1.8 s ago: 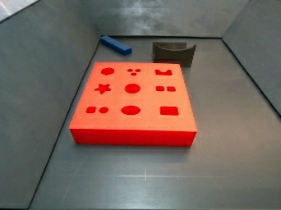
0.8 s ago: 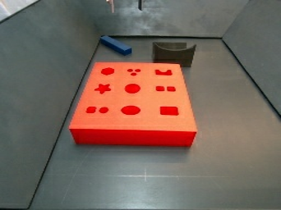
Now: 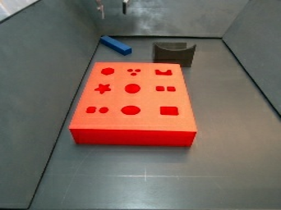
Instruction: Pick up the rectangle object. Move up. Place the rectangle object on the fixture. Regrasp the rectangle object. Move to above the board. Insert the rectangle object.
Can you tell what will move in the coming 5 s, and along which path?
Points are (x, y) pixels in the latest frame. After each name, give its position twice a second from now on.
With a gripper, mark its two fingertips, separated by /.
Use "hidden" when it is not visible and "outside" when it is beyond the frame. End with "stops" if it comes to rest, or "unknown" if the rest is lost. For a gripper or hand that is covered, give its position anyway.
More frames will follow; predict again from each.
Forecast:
gripper: (125, 14)/(105, 18) (122, 23)/(104, 28) (123, 29)/(104, 34) (119, 34)/(100, 39) (118, 34)/(99, 39) (118, 34)/(99, 39) (123, 36)/(104, 41) (121, 39)/(102, 44) stops

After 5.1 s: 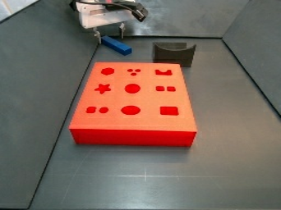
blue rectangular block: (116, 45) (116, 45) (117, 45) (118, 45) (118, 45) (117, 42) (118, 34) (118, 27) (117, 19) (116, 9) (115, 1)
gripper: (121, 38)/(102, 43) (121, 39)/(102, 43) (121, 39)/(102, 43) (115, 40)/(107, 42) (116, 40)/(108, 42) (116, 38)/(108, 40) (116, 29)/(107, 31) (116, 23)/(107, 24) (115, 15)/(106, 17) (114, 6)/(105, 8) outside

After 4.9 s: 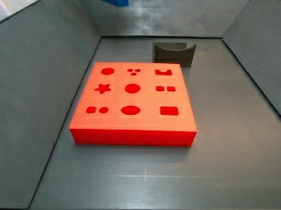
blue rectangular block: (115, 0) (117, 1) (125, 13) (137, 20) (149, 12) (157, 4) (165, 2) (173, 0) (176, 3) (176, 22) (176, 33)
gripper: outside outside (131, 9)/(118, 10) (143, 15)/(130, 16) (155, 8)/(142, 9) (162, 3)/(149, 3) (169, 2)/(156, 2) (178, 2)/(165, 2) (181, 11)/(168, 11) (178, 33)/(167, 33) (178, 50)/(167, 50)

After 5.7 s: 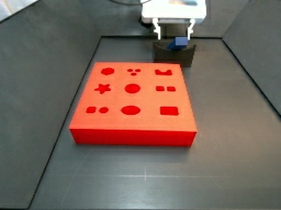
gripper: (188, 42)/(163, 42) (192, 22)/(165, 22) (201, 4)/(171, 3) outside outside outside outside outside outside (196, 11)/(166, 9) (192, 34)/(164, 34)

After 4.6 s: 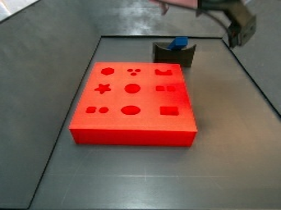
blue rectangular block: (176, 45) (176, 45) hidden hidden hidden (184, 0) hidden hidden (135, 0) (134, 0) (145, 13)
gripper: (195, 17)/(165, 16) (191, 38)/(164, 38) (183, 49)/(171, 50) (189, 31)/(176, 32) (196, 6)/(181, 7) outside outside outside outside outside outside

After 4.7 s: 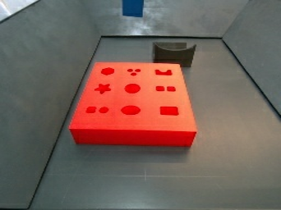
blue rectangular block: (134, 0) (152, 22) (170, 49) (174, 68) (174, 75) (176, 74) (178, 73) (177, 75) (177, 76) stops
gripper: outside outside (187, 40)/(162, 39) (190, 59)/(166, 58) (189, 66)/(165, 66) (190, 66)/(166, 66) (195, 64)/(172, 64) (194, 66)/(170, 66) (193, 67)/(169, 67) stops

